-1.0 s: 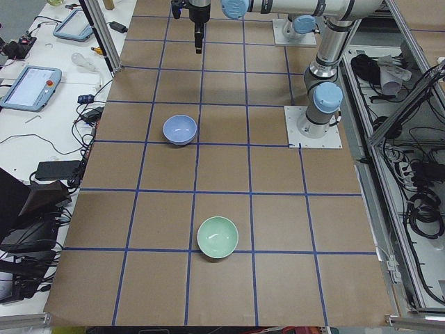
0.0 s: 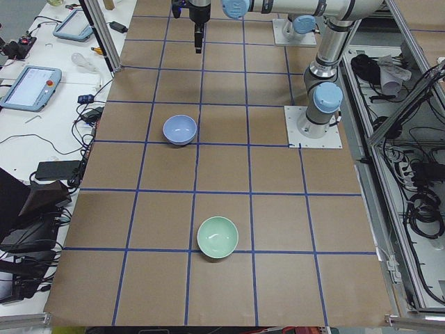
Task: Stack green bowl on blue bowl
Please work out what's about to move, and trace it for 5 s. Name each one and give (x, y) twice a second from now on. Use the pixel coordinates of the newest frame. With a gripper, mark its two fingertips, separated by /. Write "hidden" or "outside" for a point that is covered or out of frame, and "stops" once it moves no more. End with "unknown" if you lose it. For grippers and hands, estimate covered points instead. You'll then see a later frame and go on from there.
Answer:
green bowl: (218, 237) (218, 237) (218, 237) (218, 237) (218, 237) (218, 237) (218, 237) (216, 238) (215, 238) (213, 239) (204, 216)
black robot gripper: (199, 54)/(200, 40) (202, 65)/(203, 50) (205, 106)/(216, 90) (208, 152)/(228, 136) (209, 198)/(236, 189) (214, 216)/(240, 211) (219, 234)/(244, 234) (223, 240)/(243, 241) (225, 241)/(239, 242) (228, 241)/(234, 242) (221, 218)/(225, 219)

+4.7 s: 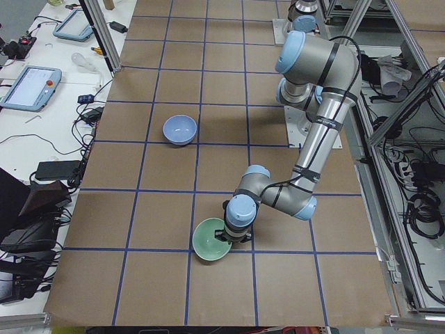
green bowl: (212, 239) (200, 204) (188, 168) (175, 132) (178, 117) (179, 119) (180, 124) stops
black robot gripper: (229, 241)/(233, 242) (217, 206)/(221, 206) (205, 170)/(209, 171) (193, 134)/(196, 135) (194, 119)/(197, 119) (192, 121)/(198, 121) (189, 125)/(200, 125) (188, 118)/(204, 118) (190, 95)/(212, 91) (195, 76)/(213, 68) (202, 58)/(211, 45)

